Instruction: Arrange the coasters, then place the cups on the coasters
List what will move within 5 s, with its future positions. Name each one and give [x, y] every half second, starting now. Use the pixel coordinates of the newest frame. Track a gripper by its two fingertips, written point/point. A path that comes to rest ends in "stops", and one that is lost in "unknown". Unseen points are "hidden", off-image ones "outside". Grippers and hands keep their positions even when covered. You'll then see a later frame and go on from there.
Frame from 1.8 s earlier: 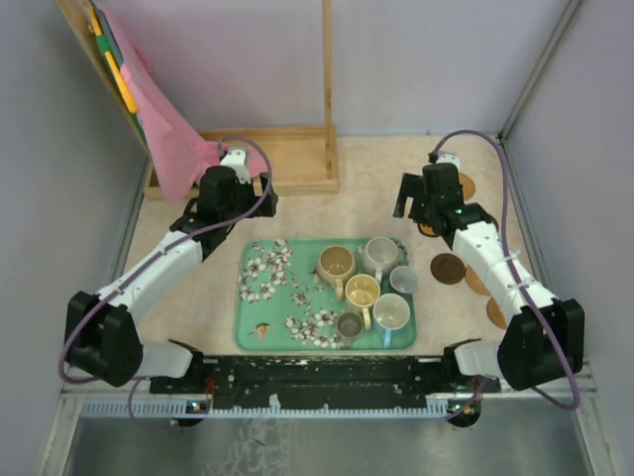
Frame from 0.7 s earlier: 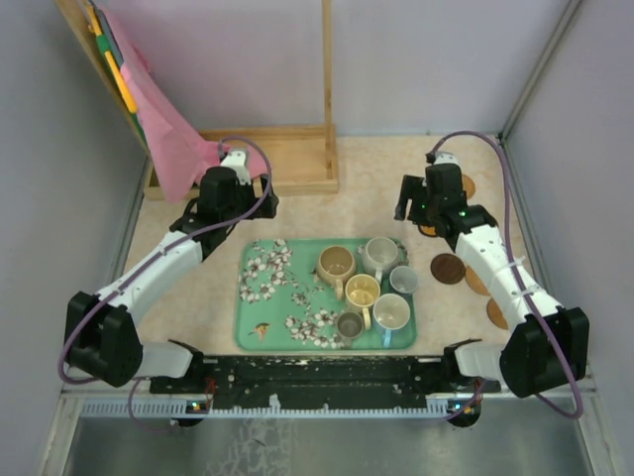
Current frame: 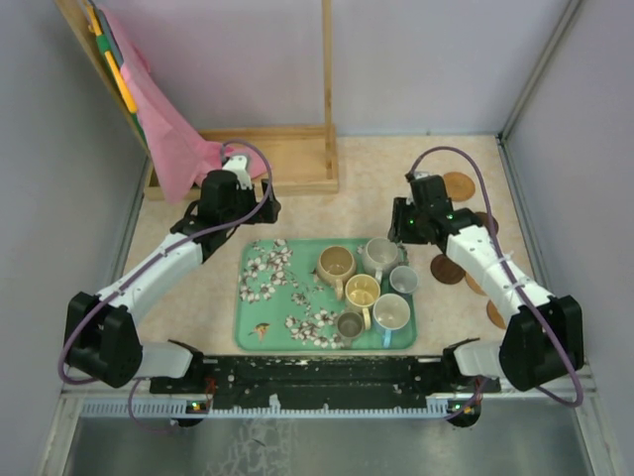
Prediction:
orange smiley coaster with black rim: hidden hidden [432, 224] [432, 224] [432, 224] [432, 224] [432, 224] [432, 224] [432, 224] [405, 213] [384, 206]
robot's right gripper: [390, 236]/[402, 237] [406, 233]/[419, 235] [429, 214]/[441, 218] [431, 220]/[442, 224] [442, 219]/[452, 223] [434, 218]/[444, 223] [415, 216]/[426, 220] [436, 225]/[448, 231] [436, 224]/[447, 231] [402, 216]/[414, 221] [380, 214]/[391, 217]

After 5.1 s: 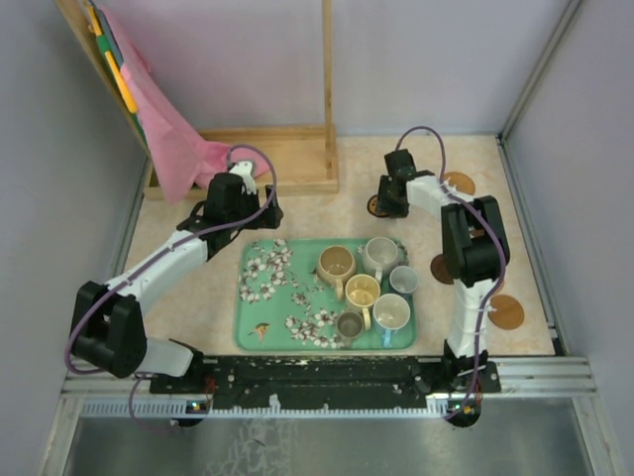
orange smiley coaster with black rim: [382, 205] [382, 205] [382, 205] [380, 206] [367, 206] [341, 206] [316, 206] [310, 207] stops
robot's right gripper: [379, 215]/[391, 217] [392, 203]/[403, 204] [400, 200]/[410, 201] [401, 203]/[412, 204] [382, 206]/[393, 207] [345, 211]/[356, 210] [325, 209]/[336, 209] [313, 212]/[323, 212] [306, 207]/[316, 207] [304, 210]/[315, 210] [355, 188]/[366, 189]

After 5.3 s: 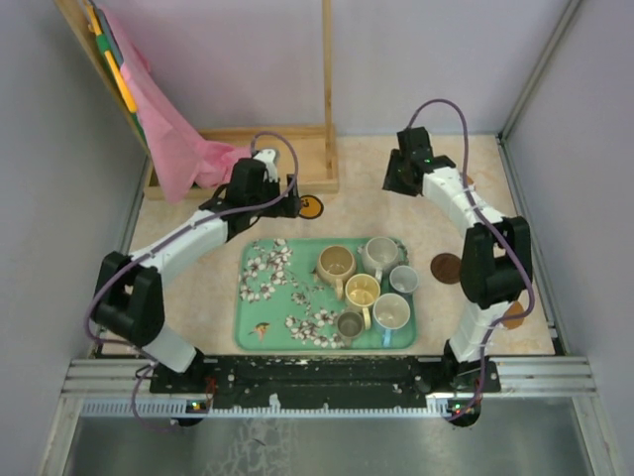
orange smiley coaster with black rim: [308, 207] [308, 207] [308, 207] [308, 207] [308, 207] [302, 210] [276, 214] [255, 216] [247, 217] stops
robot's left gripper: [272, 203]/[302, 205] [301, 201]/[329, 204] [300, 207]/[329, 210] [295, 208]/[324, 211] [294, 204]/[323, 207] [287, 208]/[316, 208] [262, 215]/[291, 212] [239, 218]/[268, 212] [230, 220]/[259, 213] stops
robot's right gripper: [385, 188]/[397, 191] [403, 194]/[415, 197] [403, 198]/[414, 201] [402, 198]/[413, 201] [401, 199]/[412, 202] [400, 199]/[412, 202] [397, 198]/[408, 202] stops

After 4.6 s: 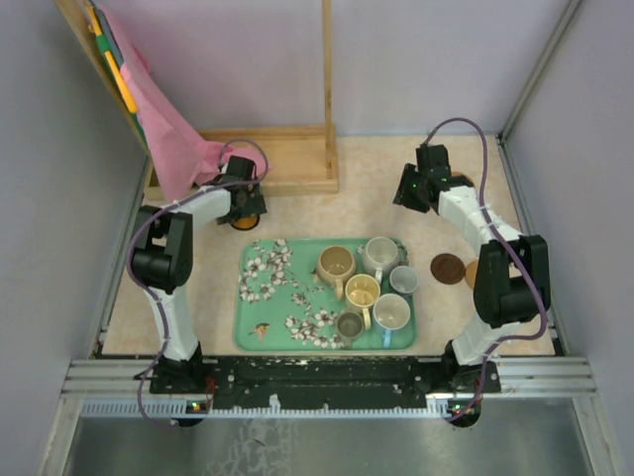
light wooden coaster: [457, 185] [457, 185] [457, 185] [457, 185] [457, 185] [458, 185] [456, 187] [423, 198] [381, 205] [339, 211] [327, 212]
robot's left gripper: [227, 221]/[256, 214] [227, 222]/[256, 215] [228, 221]/[257, 215] [233, 194]/[264, 187] [253, 191]/[285, 187] [251, 196]/[283, 192] [251, 200]/[283, 197] [252, 202]/[284, 198] [252, 201]/[284, 197] [242, 203]/[275, 198] [242, 203]/[274, 198]
robot's right gripper: [395, 201]/[407, 205] [395, 201]/[407, 205] [395, 201]/[407, 205] [401, 203]/[412, 207] [436, 170]/[446, 175] [451, 182]/[460, 187] [449, 184]/[458, 189] [411, 195]/[421, 198] [368, 210]/[378, 211] [325, 214]/[336, 214] [324, 211]/[334, 212]

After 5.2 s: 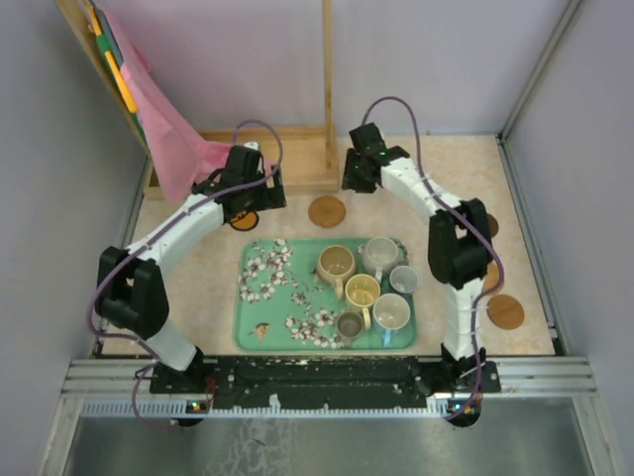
light wooden coaster: [327, 211] [327, 211] [327, 211] [327, 211] [320, 214] [299, 215] [289, 217] stops
robot's left gripper: [253, 205]/[284, 201] [291, 205]/[322, 206] [311, 211]/[341, 215] [313, 211]/[340, 216] [302, 211]/[330, 215] [281, 214]/[310, 215] [269, 215]/[298, 215] [267, 218]/[297, 218] [275, 193]/[306, 192] stops
robot's right gripper: [344, 189]/[355, 191] [405, 198]/[416, 202] [425, 196]/[436, 201] [424, 198]/[435, 203] [423, 198]/[434, 203] [421, 200]/[431, 205] [420, 200]/[431, 205] [423, 200]/[433, 205] [464, 210]/[473, 217] [478, 219]/[486, 226] [473, 221]/[481, 227]

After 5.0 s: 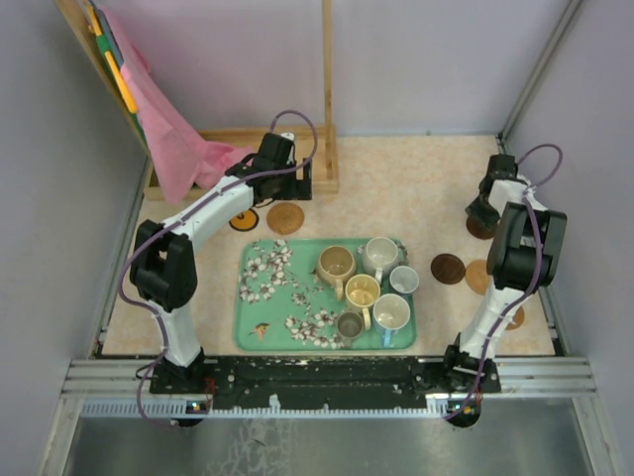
dark brown wooden coaster: [481, 225] [456, 222] [408, 219] [372, 215] [357, 217] [351, 217] [345, 217] stops
robot's left gripper: [279, 194]/[310, 195] [278, 197]/[309, 198] [277, 197]/[308, 197] [275, 198]/[306, 198] [271, 197]/[303, 196] [252, 201]/[284, 196] [248, 200]/[281, 195] [249, 200]/[281, 194] [249, 200]/[281, 195] [249, 201]/[281, 196] [246, 204]/[277, 198]
robot's right gripper: [472, 220]/[480, 227] [436, 210]/[445, 215] [387, 212]/[396, 214] [350, 211]/[359, 213] [337, 214]/[346, 216] [326, 212]/[335, 213] [321, 212]/[330, 214] [318, 208]/[327, 210] [331, 213]/[340, 214] [337, 213]/[347, 213] [325, 218]/[334, 217]

